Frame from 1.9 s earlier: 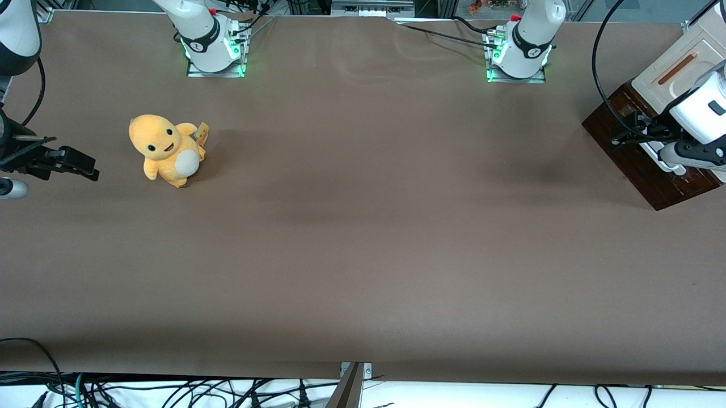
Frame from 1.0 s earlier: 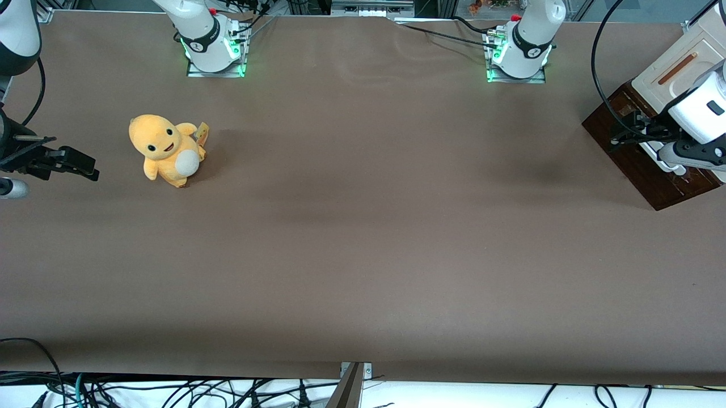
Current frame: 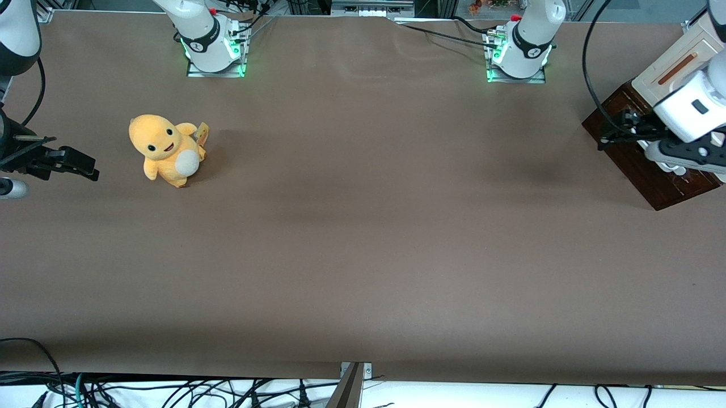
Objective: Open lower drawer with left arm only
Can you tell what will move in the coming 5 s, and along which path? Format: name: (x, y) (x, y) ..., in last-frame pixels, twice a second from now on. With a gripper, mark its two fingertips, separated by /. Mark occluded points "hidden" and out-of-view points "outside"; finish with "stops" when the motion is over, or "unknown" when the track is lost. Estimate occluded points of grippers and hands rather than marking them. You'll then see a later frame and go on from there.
gripper: (601, 146)/(646, 155) (598, 153)/(643, 161) (612, 162)/(658, 165) (619, 170)/(667, 163) (593, 164)/(636, 149) (576, 158)/(607, 143) (608, 157)/(635, 146) (632, 152)/(656, 141) (640, 151)/(657, 142) (645, 147)/(655, 141) (647, 145)/(652, 142)

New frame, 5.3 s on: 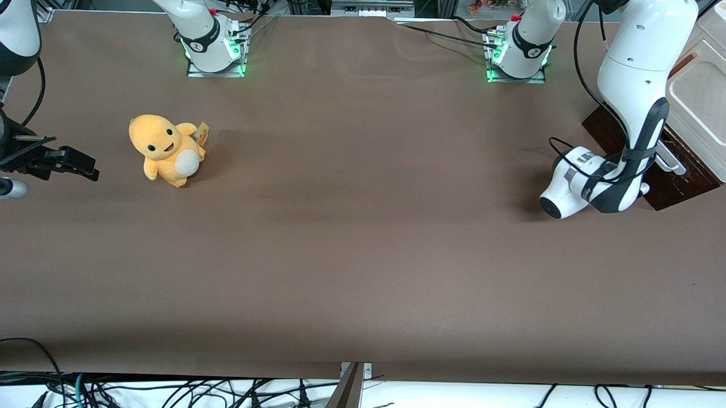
dark wooden lower drawer with metal handle: (679, 135) (679, 135) (673, 137) (669, 139) (664, 142) (659, 144) (655, 146) (652, 148) (650, 149) (646, 150) (643, 151)
gripper: (647, 145)/(652, 142) (646, 145)/(651, 142) (640, 148)/(645, 145) (635, 151)/(640, 148) (630, 154)/(635, 151) (625, 156)/(629, 154) (621, 158)/(625, 156) (618, 160)/(623, 157) (618, 160)/(622, 157) (612, 159)/(617, 156) (604, 159)/(618, 150)

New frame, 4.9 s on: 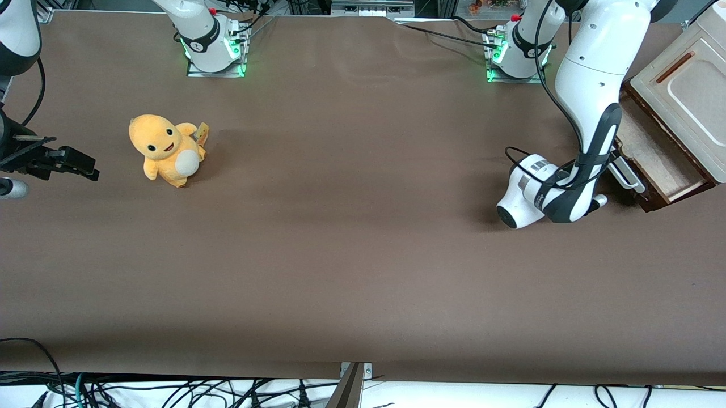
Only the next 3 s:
gripper: (606, 159)/(617, 152) (595, 161)/(618, 148) (581, 156)/(611, 143) (569, 152)/(610, 141) (565, 143)/(610, 140) (563, 147)/(608, 149) (582, 150)/(626, 152)

